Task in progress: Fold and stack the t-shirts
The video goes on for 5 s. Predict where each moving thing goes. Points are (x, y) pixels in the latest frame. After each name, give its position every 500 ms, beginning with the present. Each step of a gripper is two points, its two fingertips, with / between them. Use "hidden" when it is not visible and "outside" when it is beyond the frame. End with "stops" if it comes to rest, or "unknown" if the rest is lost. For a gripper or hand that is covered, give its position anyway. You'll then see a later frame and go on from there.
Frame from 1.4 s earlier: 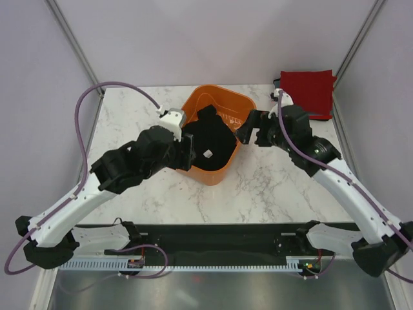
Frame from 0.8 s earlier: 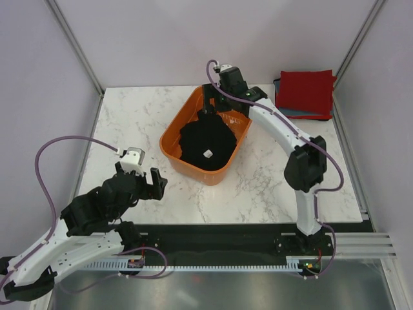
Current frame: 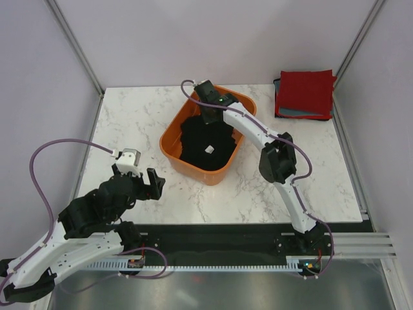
orange plastic basket: (208, 134) (208, 134) (208, 134) (208, 134) (193, 121) (146, 109) (128, 107) (112, 105) (106, 104) stops
black t-shirt: (207, 140) (237, 147) (268, 153) (280, 156) stops
robot's left gripper: (142, 175)/(164, 178) (141, 175)/(163, 178) (142, 171)/(166, 173) (141, 137)/(164, 133) (169, 134)/(174, 133) (95, 127)/(112, 119) (132, 93)/(153, 88) (164, 119)/(181, 116) (133, 125)/(150, 117) (141, 170)/(158, 164) (144, 169)/(160, 164)
robot's right gripper: (211, 118)/(211, 118) (332, 38)/(332, 38) (285, 139)/(313, 143) (285, 148)/(311, 153) (279, 156)/(304, 159) (274, 165)/(299, 166) (268, 169)/(292, 169) (264, 177)/(288, 177) (252, 165)/(274, 168) (269, 132)/(280, 135) (270, 138)/(278, 139)

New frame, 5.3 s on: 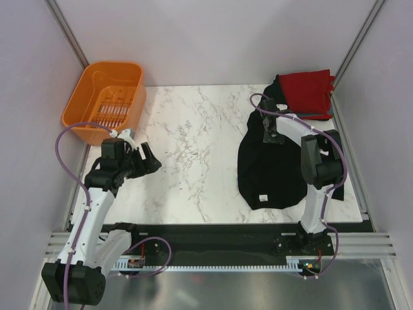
black t-shirt: (280, 156) (280, 156) (280, 156) (272, 161) (260, 171) (252, 178) stops
robot's left gripper: (144, 168)/(160, 164) (144, 168)/(160, 164) (144, 168)/(160, 164) (144, 168)/(160, 164) (144, 169)/(159, 164) (173, 159)/(188, 156) (196, 152)/(207, 151) (202, 155)/(206, 154) (204, 153)/(204, 153) (210, 126)/(223, 125) (201, 155)/(216, 158)
robot's right gripper: (273, 143)/(280, 144) (276, 143)/(278, 143) (277, 142)/(277, 142) (212, 151)/(212, 151) (224, 202)/(237, 195) (242, 194)/(261, 192) (246, 193)/(264, 191) (249, 197)/(267, 196) stops

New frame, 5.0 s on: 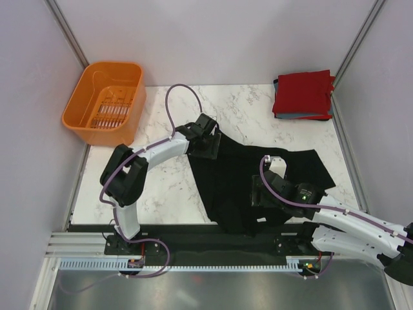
black t-shirt: (252, 178) (252, 178) (251, 173) (251, 170) stops
robot's left gripper: (201, 155)/(216, 157) (211, 151)/(211, 151) (221, 95)/(241, 98) (207, 135)/(220, 139) (210, 140)/(219, 143) (212, 141)/(214, 142) (209, 141)/(210, 141) (203, 144)/(203, 144) (174, 153)/(174, 153) (171, 158)/(171, 158) (171, 159)/(171, 159)
robot's right gripper: (251, 197)/(268, 196) (251, 198)/(268, 197) (251, 199)/(268, 199) (249, 200)/(265, 199) (249, 201)/(266, 200) (249, 201)/(266, 200) (249, 202)/(266, 201) (247, 204)/(263, 203) (218, 213)/(230, 209) (210, 212)/(219, 208) (217, 209)/(221, 208)

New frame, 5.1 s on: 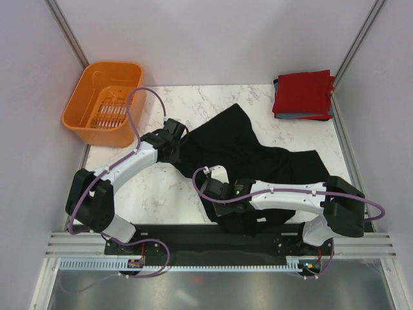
black t-shirt: (248, 170) (249, 170) (241, 171) (233, 159) (215, 153) (205, 164) (195, 174) (203, 160) (208, 154) (210, 155) (212, 158)
robot's left gripper: (171, 159)/(171, 159) (172, 159)/(172, 159) (162, 129)/(162, 129) (116, 105)/(116, 105) (29, 121)/(29, 121) (5, 131)/(5, 131) (130, 103)/(130, 103) (119, 115)/(139, 106) (134, 145)/(153, 138) (152, 164)/(170, 159) (148, 140)/(165, 135)
robot's right gripper: (220, 208)/(220, 208) (221, 204)/(221, 204) (229, 169)/(229, 169) (308, 120)/(308, 120) (400, 100)/(400, 100) outside (250, 62)/(250, 62) (243, 84)/(264, 80) (239, 128)/(257, 131) (259, 165)/(277, 174) (281, 175)/(299, 187)

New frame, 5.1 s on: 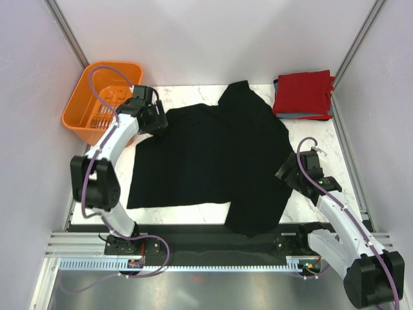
orange plastic basket: (105, 104) (105, 104) (105, 104) (105, 104) (117, 121) (116, 122) (111, 120) (97, 113) stops
robot's left gripper: (150, 131)/(165, 126) (154, 138)/(165, 134) (162, 127)/(162, 127) (132, 100)/(150, 93) (130, 144)/(150, 138) (128, 123)/(148, 117) (158, 132)/(175, 129) (139, 127)/(155, 123) (134, 108)/(151, 100) (138, 175)/(157, 168) (137, 209)/(148, 193)
robot's right gripper: (278, 173)/(296, 186) (276, 171)/(295, 181) (275, 172)/(294, 182) (272, 173)/(291, 182) (263, 175)/(282, 183) (256, 181)/(275, 187) (257, 181)/(277, 187) (259, 183)/(278, 190) (259, 184)/(279, 191) (261, 192)/(282, 199) (249, 208)/(271, 212)

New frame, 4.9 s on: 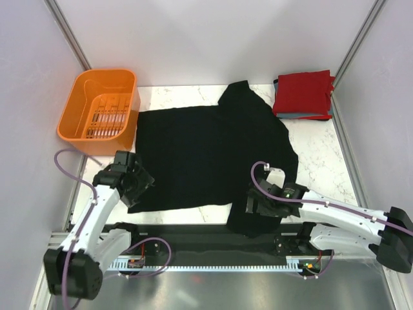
orange plastic basket: (99, 112) (99, 112) (99, 112) (99, 112) (99, 112) (99, 112) (99, 112) (99, 112) (100, 110) (104, 104) (105, 103)
black t-shirt: (212, 159) (212, 159) (212, 159) (213, 154) (213, 152) (213, 152) (214, 152) (214, 149) (214, 142) (215, 137) (215, 136)
robot's left gripper: (138, 200)/(152, 185) (135, 207)/(141, 194) (137, 205)/(139, 200) (139, 194)/(139, 194) (139, 189)/(139, 189) (138, 188)/(138, 188) (137, 181)/(137, 181) (138, 184)/(138, 184) (138, 170)/(138, 170) (133, 163)/(146, 148) (131, 181)/(142, 166)
robot's right gripper: (250, 208)/(272, 212) (250, 205)/(272, 211) (250, 196)/(271, 204) (244, 168)/(263, 175) (268, 175)/(287, 185) (272, 203)/(276, 205) (270, 193)/(270, 193) (277, 183)/(277, 183) (265, 144)/(265, 144) (250, 120)/(267, 122) (281, 164)/(296, 172)

